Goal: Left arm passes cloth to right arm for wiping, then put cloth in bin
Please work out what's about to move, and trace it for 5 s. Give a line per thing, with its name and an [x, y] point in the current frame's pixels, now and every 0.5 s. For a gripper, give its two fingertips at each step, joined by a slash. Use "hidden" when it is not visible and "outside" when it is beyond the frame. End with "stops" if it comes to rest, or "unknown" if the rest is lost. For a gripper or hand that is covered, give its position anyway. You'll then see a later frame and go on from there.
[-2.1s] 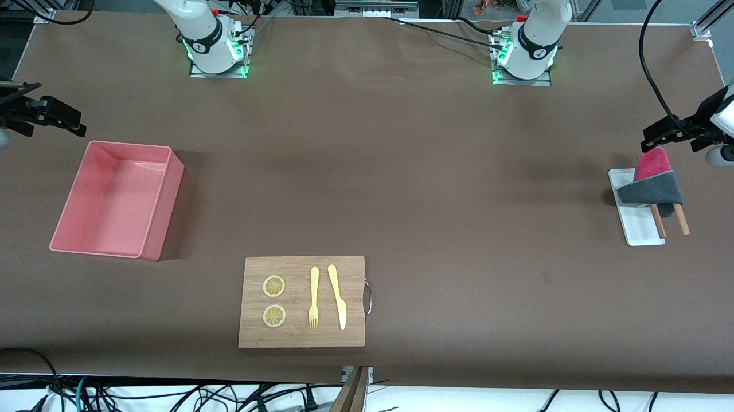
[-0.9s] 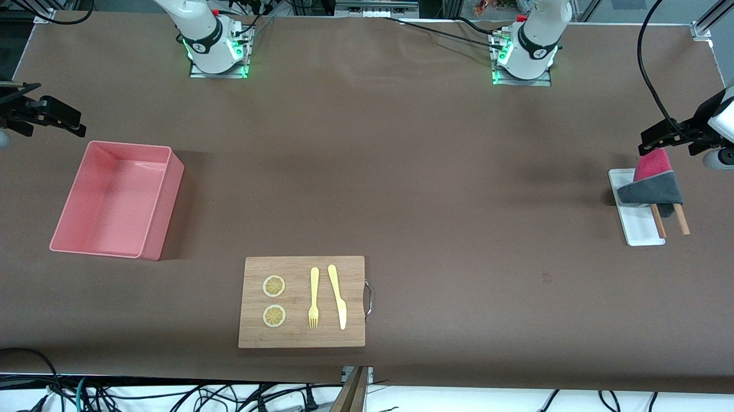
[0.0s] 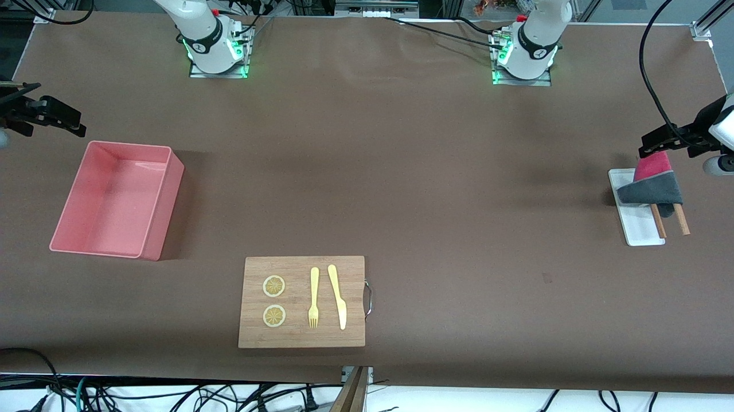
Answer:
pink and grey cloth: [653, 182] [653, 182] [653, 182] [653, 182] [653, 182] [653, 182] [653, 182] [654, 183] [655, 184] [651, 196] [585, 198]
robot's left gripper: [642, 153]/[688, 152] [648, 168]/[684, 164] [665, 190]/[697, 186] [672, 199]/[702, 197] [672, 198]/[694, 196] [673, 199]/[688, 197] [673, 199]/[687, 197] [677, 198]/[684, 197] [682, 198]/[683, 198] [679, 208]/[680, 208] [608, 207]/[609, 208]
robot's right gripper: [33, 132]/[82, 133] [33, 132]/[81, 133] [33, 132]/[81, 133] [33, 132]/[81, 133] [34, 132]/[82, 133] [33, 132]/[81, 133] [39, 137]/[86, 137] [56, 141]/[100, 141] [64, 142]/[107, 142] [67, 142]/[109, 142] [81, 143]/[121, 144]

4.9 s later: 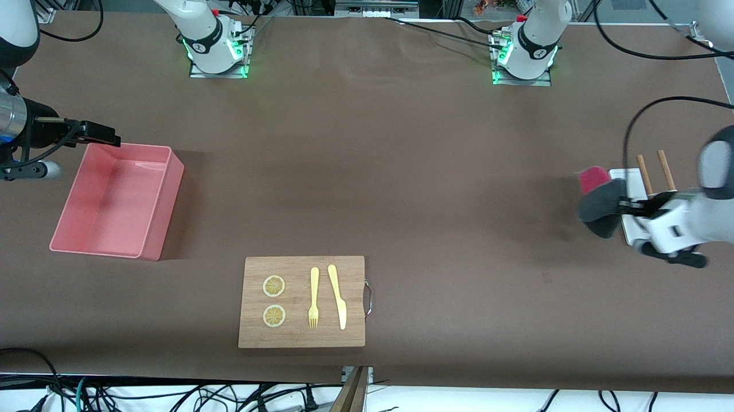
pink and grey cloth: [600, 201] [482, 171] [426, 164] [371, 158] [318, 151] [317, 158] [320, 160] [323, 158] [312, 155] [320, 169] [304, 174]
robot's left gripper: [622, 208]/[623, 208] [498, 181]/[499, 181] [416, 149]/[418, 149] [363, 150]/[364, 149] [343, 159]/[344, 158] [342, 164]/[343, 163] [344, 166]/[345, 165] [346, 167]/[346, 166] [346, 173]/[351, 165] [351, 186]/[363, 166] [404, 190]/[428, 160]
robot's right gripper: [77, 143]/[118, 143] [110, 151]/[145, 158] [172, 168]/[201, 183] [223, 171]/[245, 195] [259, 151]/[279, 181] [270, 131]/[289, 162] [282, 133]/[294, 168] [308, 138]/[315, 165] [315, 152]/[315, 153] [307, 154]/[307, 155] [301, 162]/[302, 162]

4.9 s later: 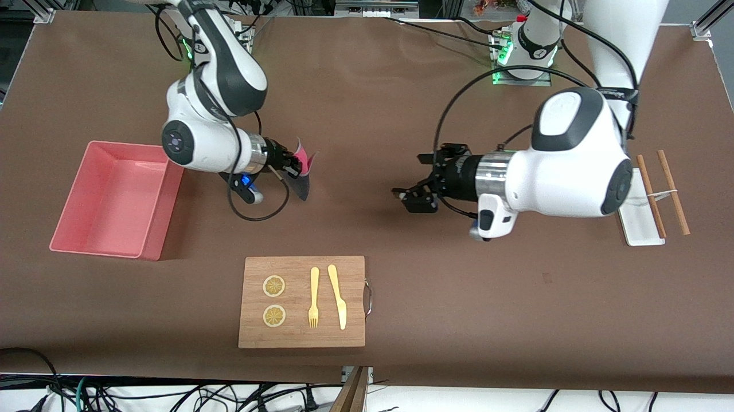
pink and grey cloth: [299, 173] [328, 179] [320, 186] [282, 192] [245, 195] [260, 195] [306, 196] [334, 189] [336, 189] [263, 199] [228, 207]
robot's left gripper: [395, 191]/[419, 159] [428, 186]/[457, 161] [472, 192]/[507, 179] [576, 158]/[617, 157] [588, 140]/[632, 138] [605, 155]/[649, 152] [621, 159]/[665, 155] [628, 150]/[674, 145] [620, 154]/[664, 150] stops
robot's right gripper: [300, 161]/[301, 162] [318, 167]/[319, 167] [316, 179]/[317, 179] [249, 194]/[250, 194] [210, 199]/[211, 199] [247, 197]/[248, 198] [310, 190]/[310, 190] [341, 188]/[342, 188] [332, 198]/[333, 198] [254, 210]/[254, 211] [217, 210]/[218, 210]

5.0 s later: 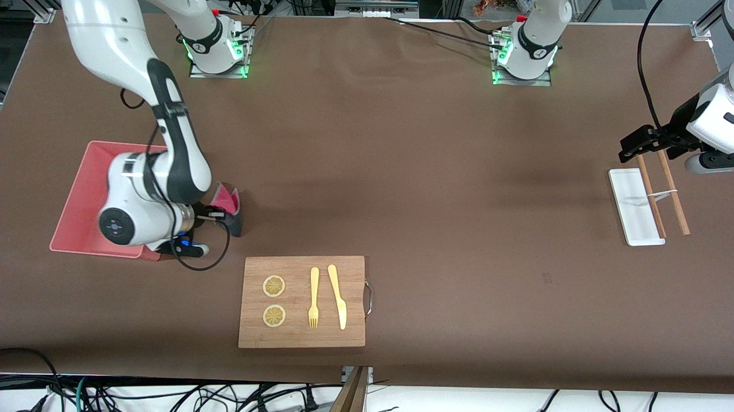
pink and grey cloth: [227, 207] [185, 184] [102, 173] [111, 177] [127, 181] [141, 185] stops
robot's right gripper: [217, 209]/[217, 209] [153, 176]/[154, 176] [71, 162]/[72, 162] [75, 176]/[75, 176] [118, 183]/[118, 183] [104, 197]/[126, 196] [79, 187]/[115, 188] [69, 168]/[111, 166] [32, 139]/[80, 136] [35, 126]/[82, 124] [44, 122]/[90, 122]

